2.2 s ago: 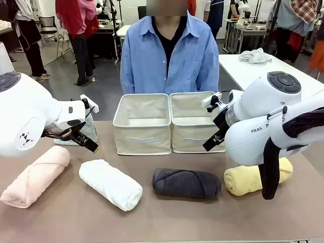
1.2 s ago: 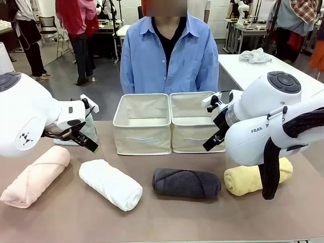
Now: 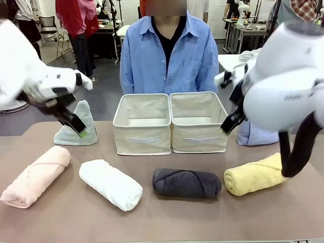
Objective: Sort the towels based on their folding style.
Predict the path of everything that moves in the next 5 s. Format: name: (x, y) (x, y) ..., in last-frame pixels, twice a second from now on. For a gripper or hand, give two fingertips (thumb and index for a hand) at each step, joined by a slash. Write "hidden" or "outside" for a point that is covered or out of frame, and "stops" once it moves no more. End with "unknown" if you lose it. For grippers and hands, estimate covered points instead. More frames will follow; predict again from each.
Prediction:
dark gray rolled towel: (186, 183) (186, 183) (186, 183) (186, 183) (186, 183) (186, 183) (186, 183) (186, 183) (186, 183) (186, 183) (188, 158)
hand on the right: outside outside outside outside outside outside outside outside (188, 74)/(185, 78) (181, 133)/(175, 144) (180, 148)/(172, 162)
robot's left gripper: (84, 136)/(68, 124) (61, 97)/(43, 85) (61, 98)/(43, 85) (55, 92)/(51, 85) (0, 74)/(27, 74) outside outside outside outside outside outside
robot's right gripper: (244, 120)/(225, 133) (269, 71)/(244, 86) (270, 71)/(244, 85) (266, 82)/(254, 93) (293, 60)/(304, 66) (306, 60)/(321, 64) outside outside stops

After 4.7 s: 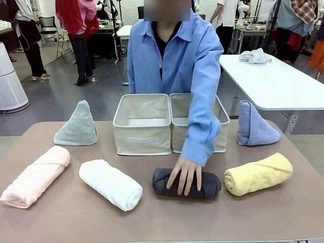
dark gray rolled towel: (186, 183) (189, 142) (191, 100) (193, 101) (193, 113) stops
green triangular towel: (78, 128) (78, 128) (78, 128) (78, 128) (78, 128) (78, 128) (78, 127) (78, 127) (78, 127) (61, 104) (50, 89)
hand on the left: outside outside outside outside (171, 94)/(176, 95) (163, 84)/(166, 86) (160, 82)/(162, 85) (159, 83)/(161, 86) (158, 84)/(160, 87) (166, 80)/(168, 82) (167, 73)/(169, 76)
hand on the right: (176, 172)/(168, 188) (182, 133)/(174, 145) (189, 93)/(181, 103) (192, 93)/(188, 107) (188, 109)/(184, 121) (176, 79)/(174, 85) outside outside outside outside outside
robot's left gripper: outside (15, 78)/(20, 73) (51, 90)/(54, 79) (59, 97)/(62, 86) (61, 97)/(66, 86) (72, 106)/(82, 94) (79, 116)/(89, 105) (80, 118)/(89, 110) (83, 115)/(87, 111) (77, 102)/(79, 99) (51, 67)/(53, 64)

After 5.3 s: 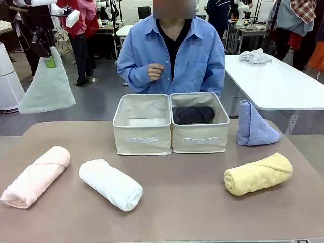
white rolled towel: (111, 184) (111, 184) (111, 184) (111, 178) (131, 124) (162, 97) (192, 107) (195, 117) (194, 121) stops
green triangular towel: (49, 87) (51, 89) (64, 88) (28, 96) (4, 105) (23, 100) (52, 89) (62, 87) (67, 85) (96, 81) (123, 85)
hand on the left: (162, 66)/(164, 69) (155, 66)/(156, 69) (145, 67)/(147, 71) (142, 68)/(144, 72) outside outside (175, 87)/(179, 88) (175, 90)/(180, 93) (176, 91)/(180, 95) (177, 92)/(181, 95) (180, 92)/(181, 96)
hand on the right: outside (176, 69)/(173, 72) (102, 121)/(95, 128) (89, 152)/(83, 164) (118, 105)/(112, 117) (155, 83)/(149, 93) (189, 98)/(184, 110) (189, 112)/(185, 123) (181, 116)/(181, 126) (176, 117)/(179, 126) (175, 118)/(179, 127)
robot's left gripper: (51, 67)/(53, 65) (53, 69)/(55, 67) (70, 69)/(72, 66) (19, 69)/(22, 66) outside (1, 85)/(4, 82) (53, 67)/(55, 64) (65, 67)/(67, 65) (65, 66)/(68, 64) (103, 59)/(105, 56) (137, 62)/(138, 59)

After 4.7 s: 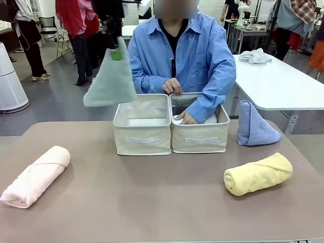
green triangular towel: (112, 78) (130, 89) (144, 99) (146, 107) (149, 114) (151, 121) stops
hand on the left: (178, 92)/(181, 95) (181, 92)/(182, 97) (185, 93)/(183, 98) (188, 92)/(187, 97) (191, 92)/(191, 97) (192, 91)/(194, 96) (187, 89)/(190, 94) (179, 77)/(180, 80) (166, 69)/(169, 71) (161, 68)/(163, 70) (160, 68)/(162, 71)
hand on the right: (175, 119)/(180, 127) (174, 118)/(178, 127) (174, 117)/(178, 126) (178, 118)/(183, 126) (182, 119)/(188, 127) (186, 115)/(192, 123) (190, 96)/(190, 102) outside outside outside outside
robot's left gripper: (119, 59)/(121, 56) (144, 66)/(145, 63) (153, 83)/(154, 80) (157, 93)/(158, 90) (157, 108)/(158, 106) (157, 112)/(159, 108) (156, 111)/(160, 105) (154, 110)/(161, 101) (110, 73)/(120, 65) (52, 92)/(63, 80) (40, 104)/(51, 90)

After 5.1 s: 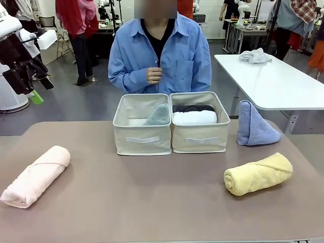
pink rolled towel: (36, 177) (36, 177) (36, 177) (47, 171) (101, 141) (156, 110) (202, 102) (196, 123) (196, 128) stops
hand on the left: (160, 68)/(162, 71) (146, 68)/(148, 71) (94, 125)/(76, 126) (62, 164)/(30, 165) (111, 136)/(91, 138) (159, 108)/(153, 111) (203, 97)/(206, 103) (204, 123)/(200, 129) (204, 125)/(199, 130) (206, 124)/(201, 129) (206, 121)/(201, 128)
robot's left gripper: (40, 104)/(51, 90) (33, 97)/(47, 85) outside outside stops
robot's right gripper: outside outside outside outside outside (320, 66)/outside (268, 76)/(274, 91) outside (299, 81)/(308, 98) (279, 90)/(288, 105) (283, 86)/(292, 102)

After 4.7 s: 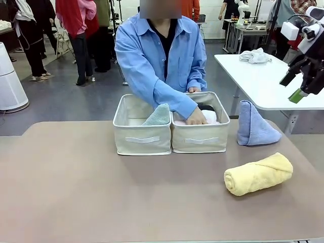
blue triangular towel: (255, 127) (255, 127) (255, 127) (255, 127) (255, 127) (255, 127) (255, 127) (255, 127) (255, 127) (255, 123) (258, 107)
hand on the left: (207, 124)/(201, 129) (205, 120)/(201, 128) (203, 117)/(201, 126) (202, 116)/(204, 126) (202, 116)/(205, 126) (197, 111)/(199, 116) (170, 73)/(169, 78) (145, 65)/(144, 68) (143, 65)/(143, 68) (147, 65)/(147, 68) (167, 69)/(168, 73)
hand on the right: (190, 90)/(191, 93) (187, 91)/(188, 93) (184, 91)/(186, 93) (184, 91)/(185, 94) (184, 91)/(185, 94) (183, 91)/(184, 94) outside outside outside outside outside
robot's right gripper: (283, 86)/(291, 102) (283, 86)/(292, 102) (275, 86)/(282, 101) (257, 84)/(261, 97) (251, 87)/(255, 99) (245, 94)/(253, 105) (241, 100)/(250, 110) (238, 109)/(247, 118) (244, 112)/(249, 116) (246, 113)/(248, 115) (250, 88)/(252, 90)

